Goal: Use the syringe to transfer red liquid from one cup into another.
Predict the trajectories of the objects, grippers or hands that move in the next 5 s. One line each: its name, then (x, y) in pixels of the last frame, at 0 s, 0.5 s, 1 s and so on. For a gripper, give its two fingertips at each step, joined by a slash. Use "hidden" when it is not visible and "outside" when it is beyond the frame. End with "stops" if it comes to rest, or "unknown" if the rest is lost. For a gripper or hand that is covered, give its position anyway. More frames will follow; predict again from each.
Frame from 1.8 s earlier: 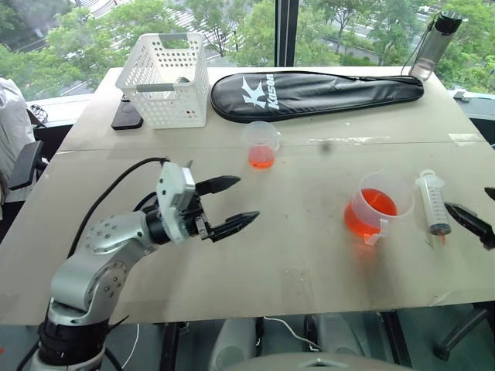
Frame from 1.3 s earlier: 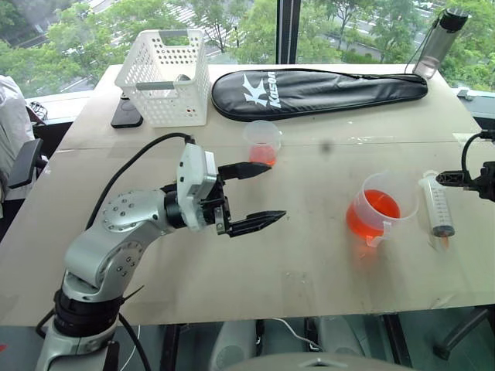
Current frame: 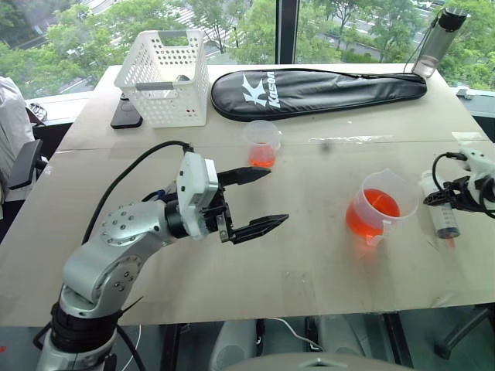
clear plastic syringe: (440, 207) (430, 178) (410, 155) (392, 152) (387, 153) (386, 154) (388, 152) (391, 150) (392, 149) (392, 149) (393, 154)
left gripper: (289, 216)/(271, 171) (302, 183)/(281, 141) (317, 144)/(295, 107) (365, 113)/(341, 79) (397, 118)/(370, 83) (411, 121)/(382, 88) (407, 121)/(378, 88) (399, 120)/(371, 88) (407, 115)/(395, 100) (406, 113)/(400, 104) (408, 118)/(405, 109)
right gripper: (423, 202)/(444, 185) (412, 173)/(437, 164) (391, 152)/(420, 147) (373, 150)/(406, 147) (369, 153)/(400, 149) (368, 152)/(398, 149) (371, 151)/(401, 149) (374, 150)/(405, 148) (374, 151)/(405, 149) (374, 151)/(405, 149) (375, 158)/(406, 153)

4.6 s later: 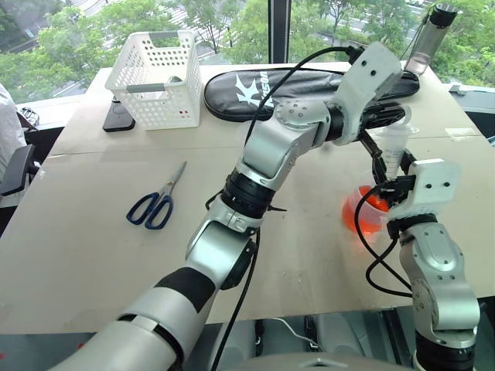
clear plastic syringe: (391, 148) (393, 155) (399, 155) (402, 159) (398, 167) (398, 169) (399, 171) (401, 172) (404, 170) (408, 166) (404, 164)
left gripper: (405, 113)/(400, 104) (409, 119)/(406, 110) (414, 118)/(412, 109) (423, 119)/(425, 111) (422, 128)/(426, 120) (421, 130)/(425, 122) (420, 136)/(426, 128) (422, 138)/(427, 130) (427, 135)/(432, 127) (430, 130)/(436, 122) (426, 125)/(429, 111)
right gripper: (374, 151)/(405, 148) (376, 159)/(406, 154) (380, 158)/(411, 151) (372, 163)/(413, 153) (380, 170)/(416, 157) (378, 166)/(408, 157) (381, 169)/(407, 162) (383, 170)/(409, 164) (386, 169)/(412, 163) (387, 170)/(414, 164) (381, 170)/(408, 164)

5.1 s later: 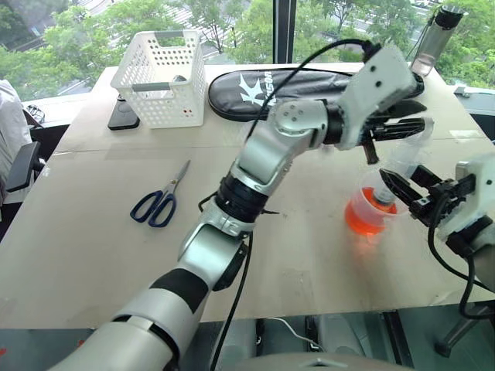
clear plastic syringe: (403, 164) (404, 154) (408, 148) (404, 147) (402, 149) (398, 151) (392, 141) (321, 63) (234, 51) (246, 74) (253, 94)
left gripper: (425, 124)/(427, 108) (417, 118)/(387, 85) (411, 169)/(387, 137) (417, 161)/(398, 134) (415, 154)/(399, 134) (411, 153)/(396, 135) (406, 137)/(388, 124) (324, 46)/(307, 48) (238, 36)/(221, 36) (254, 65)/(236, 61) (263, 87)/(244, 77)
right gripper: (380, 169)/(406, 164) (382, 157)/(408, 153) (384, 151)/(411, 146) (382, 151)/(409, 147) (381, 155)/(407, 148) (376, 168)/(415, 150) (403, 163)/(446, 139) (385, 102)/(430, 82) (314, 87)/(353, 70) (286, 67)/(319, 53) (257, 55)/(281, 43)

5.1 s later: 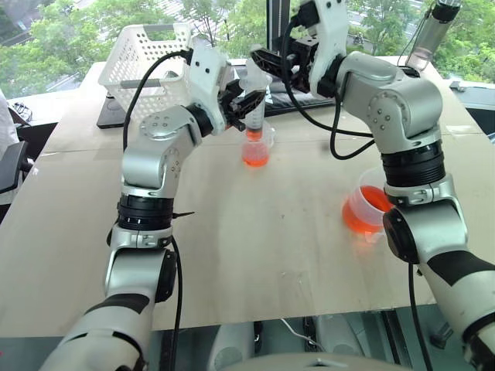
clear plastic syringe: (254, 97) (254, 99) (253, 102) (253, 106) (254, 114) (254, 117) (241, 116) (212, 121) (183, 126) (187, 160) (200, 178)
left gripper: (265, 92)/(246, 80) (266, 95)/(246, 84) (264, 98)/(245, 87) (263, 102)/(245, 91) (265, 106)/(246, 95) (263, 105)/(245, 95) (247, 101)/(231, 93) (213, 100)/(198, 96) (178, 99)/(165, 99) (193, 136)/(179, 135) (230, 164)/(213, 157)
right gripper: (251, 53)/(273, 41) (252, 59)/(263, 51) (251, 63)/(261, 56) (250, 70)/(259, 63) (249, 83)/(258, 75) (250, 90)/(259, 82) (258, 105)/(269, 92) (281, 139)/(295, 116) (304, 174)/(320, 140) (324, 222)/(340, 178) (336, 248)/(359, 204)

